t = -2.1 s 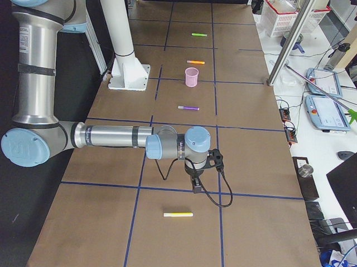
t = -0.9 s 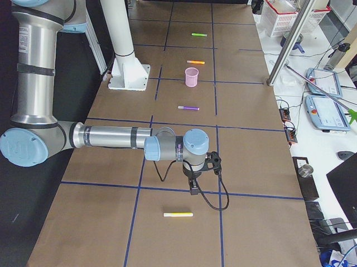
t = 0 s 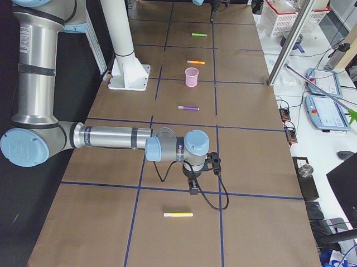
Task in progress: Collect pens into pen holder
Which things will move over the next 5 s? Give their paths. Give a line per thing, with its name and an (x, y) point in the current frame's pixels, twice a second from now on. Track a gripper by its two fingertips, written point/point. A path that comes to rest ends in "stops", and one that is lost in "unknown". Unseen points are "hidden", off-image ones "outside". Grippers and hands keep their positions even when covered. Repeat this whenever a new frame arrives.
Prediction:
robot's left gripper: (211, 19)/(210, 25) (210, 22)/(209, 28) (209, 24)/(208, 29) (209, 27)/(208, 32) (208, 28)/(207, 33) (205, 31)/(204, 36) (202, 33)/(201, 38) (202, 33)/(201, 38) (201, 35)/(201, 38) stops
robot's right gripper: (188, 173)/(191, 192) (181, 190)/(183, 209) (178, 204)/(179, 223) stops

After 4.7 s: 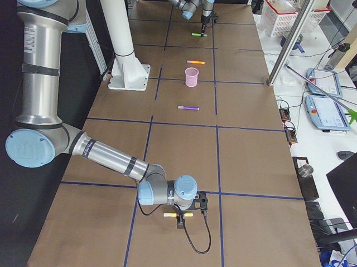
green marker pen: (199, 34) (199, 34) (202, 33) (211, 30) (217, 31) (220, 35) (217, 44) (211, 54) (204, 59) (200, 61) (199, 62)
robot's left gripper: (201, 36)/(201, 38) (202, 37)/(201, 38) (202, 35)/(202, 36) (213, 31)/(213, 32) (222, 33)/(221, 34) (224, 37)/(224, 37) (224, 43)/(223, 43) (215, 55)/(214, 55) (207, 58)/(206, 58) (202, 61)/(201, 61) (204, 61)/(203, 61)
robot's right gripper: (179, 204)/(179, 223) (179, 204)/(179, 223) (179, 204)/(179, 223) (179, 204)/(179, 223) (178, 205)/(178, 224) (176, 207)/(176, 226) (174, 209)/(174, 229) (175, 208)/(175, 228) (177, 207)/(177, 226) stops

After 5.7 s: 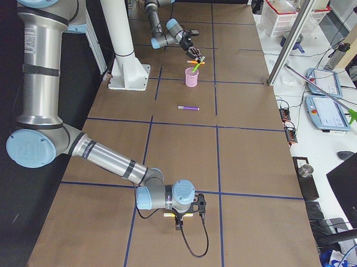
green marker pen: (199, 64) (194, 67) (193, 71) (193, 74) stops
yellow marker pen: (178, 215) (178, 215) (178, 215) (178, 215) (178, 215) (178, 215) (178, 215) (178, 215) (179, 216) (187, 206) (195, 187)
robot's left gripper: (201, 63)/(200, 64) (196, 67)/(195, 67) (197, 66)/(193, 67) (203, 58)/(196, 60) (210, 44)/(205, 48) (207, 39)/(204, 44) (202, 39)/(199, 44) stops
robot's right gripper: (177, 205)/(178, 224) (177, 205)/(178, 224) (177, 205)/(178, 224) (177, 205)/(178, 224) (178, 205)/(178, 224) (178, 205)/(178, 224) (177, 205)/(177, 224) (176, 208)/(176, 223) (176, 214)/(176, 218) (179, 212)/(179, 215) (195, 190)/(196, 193)

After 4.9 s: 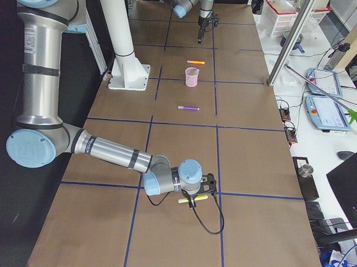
yellow marker pen: (193, 199) (201, 156) (210, 112) (215, 76) (206, 63) (199, 53) (201, 56) (203, 58) (201, 60) (197, 63) (195, 68)
robot's left gripper: (202, 39)/(199, 45) (199, 45)/(196, 51) (199, 54)/(196, 60) (201, 58)/(197, 63) stops
robot's right gripper: (191, 197)/(192, 200) (206, 159)/(207, 163) (215, 107)/(216, 110) (213, 74)/(214, 76) (202, 57)/(203, 59) (197, 52)/(198, 55) (196, 51)/(196, 53) (201, 59)/(202, 60) (203, 62)/(204, 63) (197, 63)/(197, 65) (194, 66)/(195, 68)

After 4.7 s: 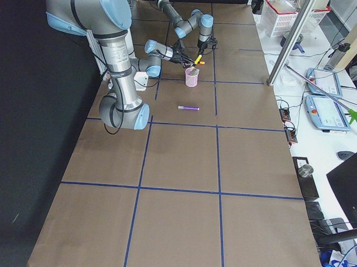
yellow marker pen: (196, 63) (194, 71) (193, 75) (193, 76) hidden hidden hidden hidden hidden hidden hidden
orange marker pen: (196, 62) (196, 62) (196, 62) (196, 62) hidden hidden (196, 60) (198, 57) (201, 54) (204, 50) (209, 47)
robot's left gripper: (200, 58)/(198, 64) (200, 58)/(198, 64) (200, 58)/(198, 64) (200, 58)/(197, 64) (200, 58)/(197, 64) (199, 61)/(197, 64) (198, 62)/(197, 64) (198, 62)/(198, 63) (202, 57)/(201, 58) (207, 50)/(206, 51) (212, 45)/(212, 46)
robot's right gripper: (195, 64)/(196, 65) (194, 67)/(195, 69) (192, 62)/(195, 70) (199, 62)/(202, 71) (204, 74)/(207, 83) (205, 88)/(207, 99) (203, 98)/(205, 108) (203, 98)/(205, 109) (202, 103)/(204, 114) (194, 102)/(196, 112) (191, 99)/(191, 109)

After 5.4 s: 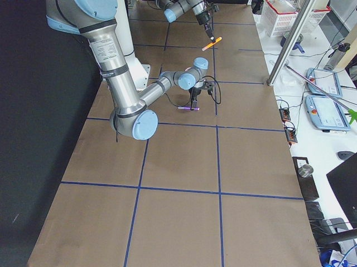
orange marker pen: (212, 44) (210, 46) (206, 51) (200, 57) (195, 63) (193, 66) hidden hidden hidden hidden hidden
robot's left gripper: (214, 44)/(214, 45) (213, 46)/(213, 46) (208, 51)/(208, 51) (201, 58)/(201, 58) (197, 62)/(197, 62) (195, 63)/(194, 64) (194, 61)/(192, 63) (195, 57)/(192, 59) (198, 53)/(195, 55) (202, 51)/(199, 53) (205, 49)/(202, 52)
robot's right gripper: (191, 101)/(192, 110) (193, 101)/(194, 111) (193, 101)/(194, 111) (193, 101)/(194, 111) (193, 101)/(193, 111) (193, 101)/(193, 111) (193, 101)/(193, 111) (192, 103)/(192, 112) (191, 105)/(191, 109) stops

